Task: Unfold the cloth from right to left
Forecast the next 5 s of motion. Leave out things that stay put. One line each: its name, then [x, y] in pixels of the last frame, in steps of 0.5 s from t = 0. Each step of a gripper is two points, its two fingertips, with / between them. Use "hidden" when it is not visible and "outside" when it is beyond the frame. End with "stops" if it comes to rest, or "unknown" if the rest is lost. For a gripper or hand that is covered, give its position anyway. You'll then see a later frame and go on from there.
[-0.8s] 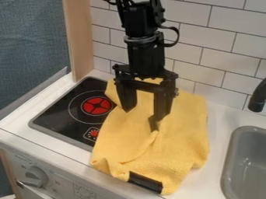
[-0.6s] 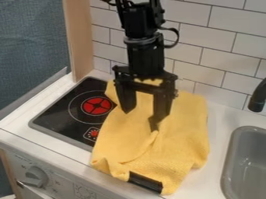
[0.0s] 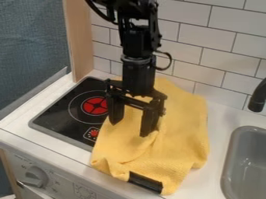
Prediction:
yellow cloth: [153, 134] [153, 134] [153, 134] [153, 134] [152, 134] [150, 134] [145, 133] [138, 130] [136, 129] stops
black robot gripper: [113, 124]/[143, 136] [119, 136]/[148, 150] [126, 144]/[148, 157] [132, 147]/[143, 154] [128, 144]/[133, 147] [111, 130]/[115, 132] [86, 121]/[91, 123] [49, 120]/[55, 120] [39, 125]/[48, 123] [29, 127]/[54, 120] [25, 122]/[60, 111]

